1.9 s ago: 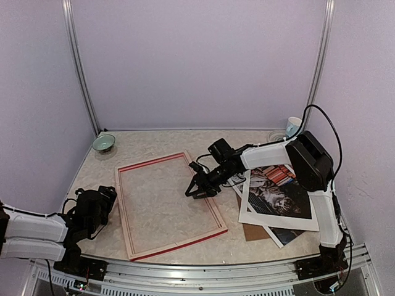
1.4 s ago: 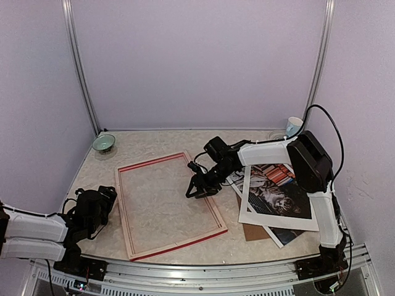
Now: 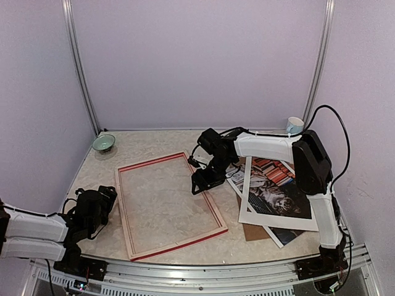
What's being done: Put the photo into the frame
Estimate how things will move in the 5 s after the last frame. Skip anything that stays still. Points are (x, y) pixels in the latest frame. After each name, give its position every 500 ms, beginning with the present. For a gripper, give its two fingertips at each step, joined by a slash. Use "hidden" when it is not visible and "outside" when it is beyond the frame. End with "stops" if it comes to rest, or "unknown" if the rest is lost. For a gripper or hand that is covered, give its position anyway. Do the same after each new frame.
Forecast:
red wooden picture frame: (165, 199) (165, 199) (165, 198) (167, 194) (169, 191) stops
robot's left gripper: (106, 208)/(113, 188) (106, 208)/(113, 188) (113, 202)/(122, 182) (120, 192)/(131, 173) (126, 180)/(138, 162) (121, 165)/(133, 147) (153, 151)/(169, 138) (204, 165)/(221, 159) (231, 175)/(248, 171) (238, 182)/(254, 179) (239, 185)/(254, 180)
robot's right gripper: (193, 194)/(205, 189) (197, 188)/(210, 182) (206, 191)/(219, 188) (204, 196)/(215, 195) (202, 196)/(214, 196) (223, 172)/(238, 173) (275, 163)/(291, 171) (299, 170)/(315, 180) (303, 172)/(316, 185) (301, 171)/(313, 183) (300, 168)/(310, 180)

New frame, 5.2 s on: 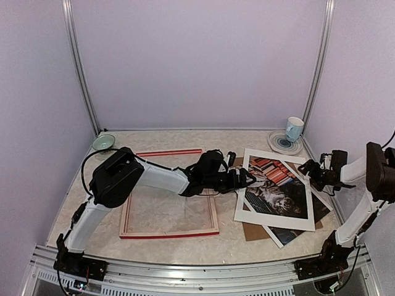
white mat board: (275, 187) (268, 188) (266, 188) (267, 188) (267, 187) (267, 186) (268, 186) (268, 184) (269, 181) (260, 154) (223, 134)
robot's left gripper: (240, 186)/(255, 181) (241, 188)/(257, 183) (232, 181)/(249, 176) (232, 182)/(249, 177) (232, 182)/(250, 177) (232, 182)/(250, 177) (232, 182)/(250, 177) (232, 182)/(250, 177) (227, 183)/(244, 178) (210, 147)/(229, 141) (142, 153)/(162, 143)
robot's right gripper: (299, 168)/(310, 180) (296, 169)/(304, 182) (295, 169)/(302, 181) (295, 168)/(301, 181) (294, 168)/(299, 180) (293, 165)/(297, 175) (291, 170)/(293, 178) (293, 171)/(294, 176) (294, 168)/(294, 168) (283, 132)/(283, 132) (244, 98)/(244, 98)

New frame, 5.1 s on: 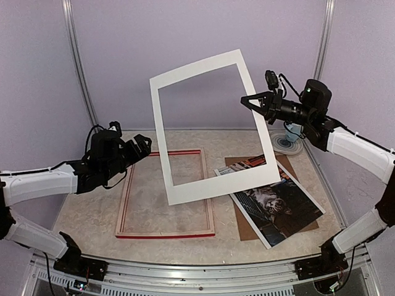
white mat board: (210, 129) (206, 161) (201, 186) (194, 185) (192, 186) (186, 186) (187, 186) stops
robot's left gripper: (131, 152)/(150, 140) (113, 165)/(131, 152) (114, 178)/(132, 165) (116, 180)/(134, 167) (117, 180)/(134, 167) (118, 184)/(135, 171) (119, 183)/(136, 170) (120, 184)/(137, 171) stops
robot's right gripper: (242, 100)/(242, 100) (228, 164)/(228, 164) (224, 167)/(225, 168) (210, 163)/(214, 167) (210, 167)/(217, 171) (198, 174)/(205, 177) (206, 177)/(214, 181) (208, 175)/(216, 179) (202, 172)/(208, 176) (212, 173)/(216, 177) (213, 174)/(213, 174)

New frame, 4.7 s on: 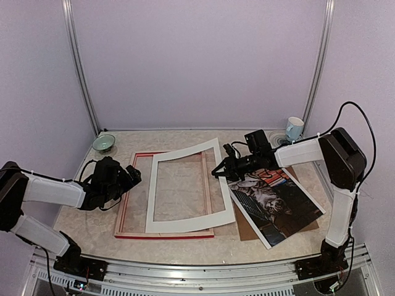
white mat board: (188, 187) (190, 185) (187, 187) (182, 185) (179, 185) (175, 187) (169, 190) (165, 191) stops
robot's left gripper: (122, 185)/(139, 172) (122, 185)/(139, 172) (123, 185)/(139, 172) (123, 185)/(139, 172) (122, 186)/(139, 173) (120, 186)/(136, 172) (119, 186)/(135, 172) (119, 186)/(135, 172) (117, 188)/(133, 174) (115, 188)/(131, 174) (113, 188)/(129, 174)
robot's right gripper: (213, 174)/(215, 176) (216, 175)/(216, 175) (212, 178)/(212, 178) (206, 176)/(206, 176) (206, 165)/(206, 165) (199, 178)/(199, 178) (193, 183)/(193, 183) (186, 185)/(186, 185) (182, 187)/(188, 193) (182, 185)/(192, 190) (180, 177)/(191, 181)

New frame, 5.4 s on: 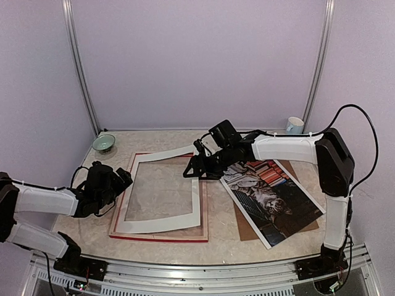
robot's left gripper: (113, 188)/(129, 173) (113, 188)/(129, 173) (116, 188)/(132, 174) (146, 172)/(166, 163) (191, 169)/(213, 167) (225, 175)/(246, 180) (227, 190)/(245, 201) (241, 184)/(258, 193) (242, 185)/(258, 194) (243, 188)/(259, 196) (244, 191)/(259, 198)
robot's right gripper: (184, 176)/(198, 178) (192, 166)/(213, 165) (222, 171)/(240, 174) (254, 167)/(270, 175) (281, 172)/(295, 183) (301, 177)/(316, 192) (305, 185)/(319, 201) (313, 192)/(327, 210) (310, 202)/(325, 221) (309, 203)/(322, 221) (309, 198)/(321, 217)

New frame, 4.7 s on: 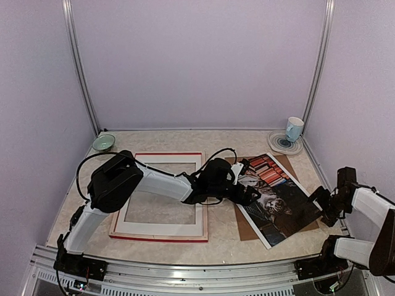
cat photo: (268, 194) (269, 194) (270, 194) (270, 193) (269, 192) (269, 191) (268, 189) (266, 184) (265, 182) stops
robot's left gripper: (244, 189)/(260, 197) (245, 191)/(260, 198) (246, 191)/(261, 198) (246, 191)/(260, 198) (246, 191)/(260, 198) (244, 190)/(259, 197) (227, 183)/(243, 193) (225, 185)/(235, 211) (236, 185)/(242, 213) (242, 192)/(247, 218) (243, 194)/(247, 214)
robot's right gripper: (309, 200)/(322, 219) (309, 196)/(320, 216) (306, 193)/(316, 212) (307, 187)/(316, 205) (303, 186)/(310, 201) (303, 191)/(304, 196) (303, 191)/(303, 191) (303, 181)/(303, 181) (301, 171)/(301, 171) (300, 169)/(300, 169) (300, 167)/(300, 167)

